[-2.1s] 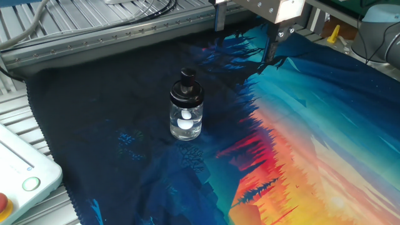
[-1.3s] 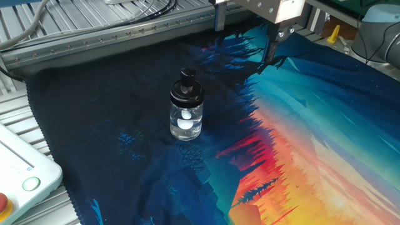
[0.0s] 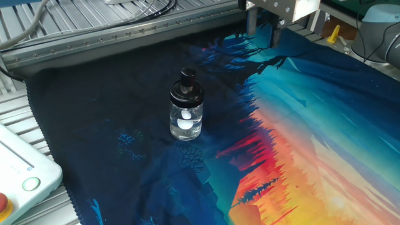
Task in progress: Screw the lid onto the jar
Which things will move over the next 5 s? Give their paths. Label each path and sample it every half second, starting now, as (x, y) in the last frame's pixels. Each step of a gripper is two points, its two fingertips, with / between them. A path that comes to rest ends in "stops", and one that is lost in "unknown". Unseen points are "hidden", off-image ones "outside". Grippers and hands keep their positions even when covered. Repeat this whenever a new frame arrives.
robot gripper: (251, 35)/(274, 47) (255, 38)/(269, 45) (258, 41)/(264, 43) (257, 41)/(263, 44) (251, 45)/(257, 47) (249, 45)/(255, 48) (248, 46)/(254, 48) (248, 44)/(256, 48) (247, 40)/(264, 49) (245, 39)/(264, 49) (248, 40)/(258, 46)

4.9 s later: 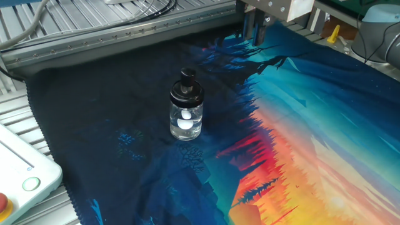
robot gripper: (247, 39)/(258, 46) (253, 45)/(260, 48) (247, 47)/(253, 49) (246, 49)/(253, 51) (252, 50)/(259, 53) (259, 53)/(265, 55) (260, 54)/(267, 56) (259, 53)/(265, 55) (260, 51)/(266, 54) (254, 50)/(260, 53) (240, 56)/(247, 58)

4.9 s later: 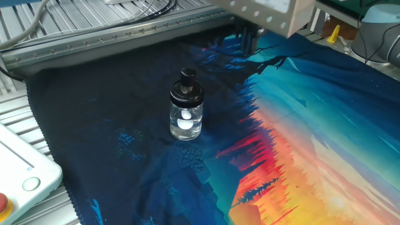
robot gripper: (244, 51)/(251, 54) (221, 74)/(228, 76) (215, 76)/(222, 78) (202, 71)/(209, 74) (200, 69)/(207, 72) (208, 68)/(215, 70) (196, 76)/(203, 76) (187, 73)/(194, 73) (188, 64)/(195, 64) (203, 65)/(211, 64) (216, 67)/(224, 67)

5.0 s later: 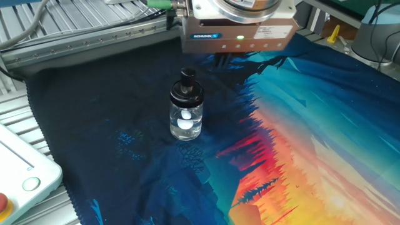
robot gripper: (216, 67)/(224, 67) (226, 70)/(233, 71) (229, 72)/(237, 73) (231, 72)/(239, 73) (234, 74)/(241, 74) (230, 71)/(238, 72) (225, 71)/(233, 71) (201, 86)/(208, 87) (185, 91)/(193, 91) (185, 86)/(192, 87) (185, 83)/(193, 84)

